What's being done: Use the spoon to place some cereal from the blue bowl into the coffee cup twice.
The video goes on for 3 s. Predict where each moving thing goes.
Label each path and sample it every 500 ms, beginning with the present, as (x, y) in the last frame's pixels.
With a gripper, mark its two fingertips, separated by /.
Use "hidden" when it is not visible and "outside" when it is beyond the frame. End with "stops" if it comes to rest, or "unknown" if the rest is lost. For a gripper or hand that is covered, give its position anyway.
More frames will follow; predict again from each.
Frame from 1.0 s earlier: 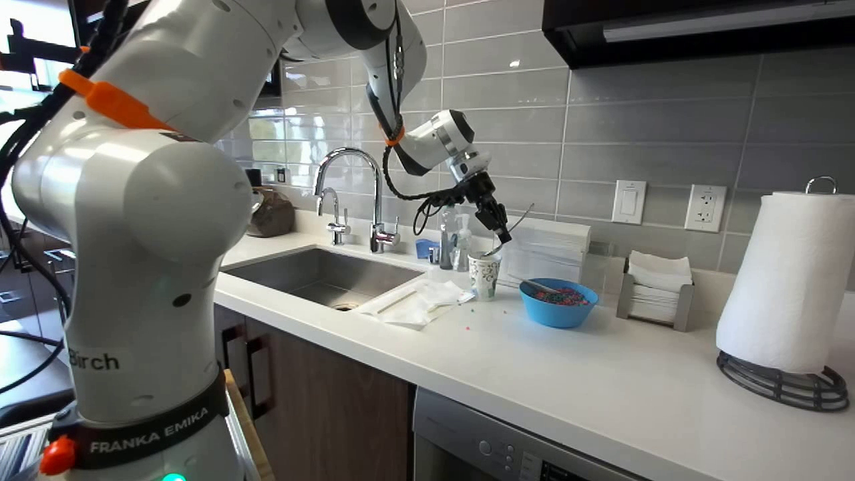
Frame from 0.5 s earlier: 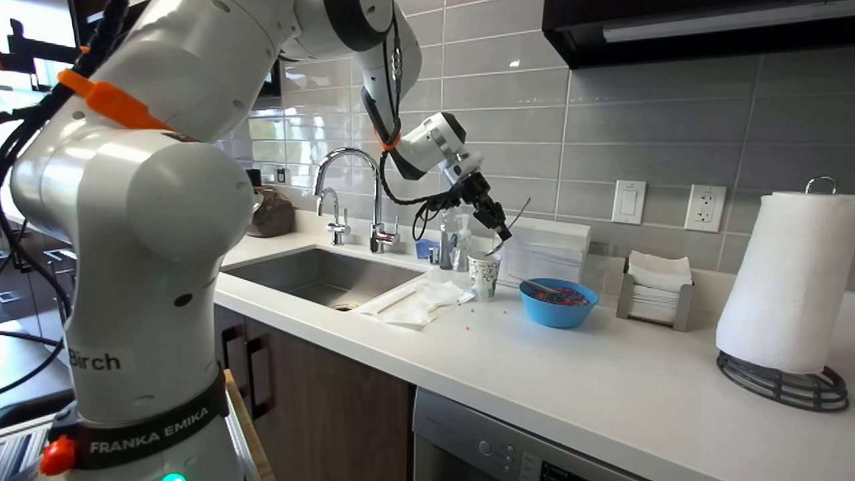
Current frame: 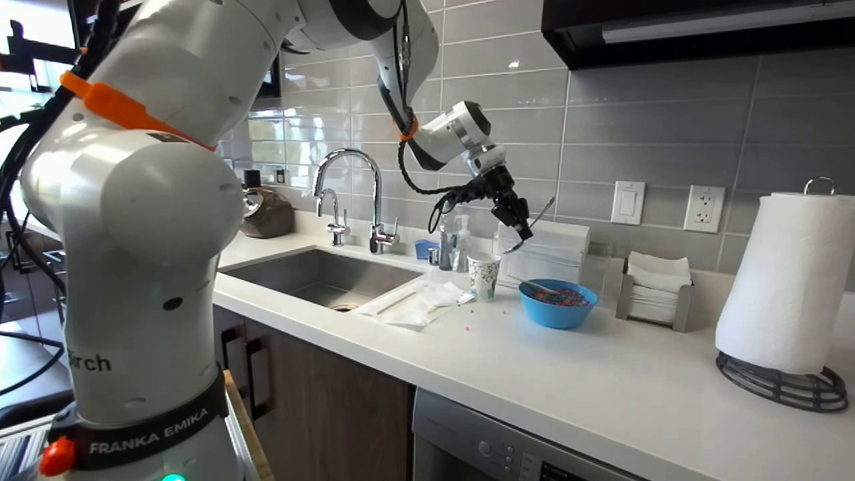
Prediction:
metal spoon: (529, 230) (570, 242) (578, 261) (577, 281) (576, 300) stops
gripper: (529, 236)/(531, 236) (569, 248)/(572, 247) (574, 282)/(577, 280) (573, 300)/(576, 299) (569, 306)/(573, 304) (555, 295)/(570, 284) (541, 255)/(549, 243)

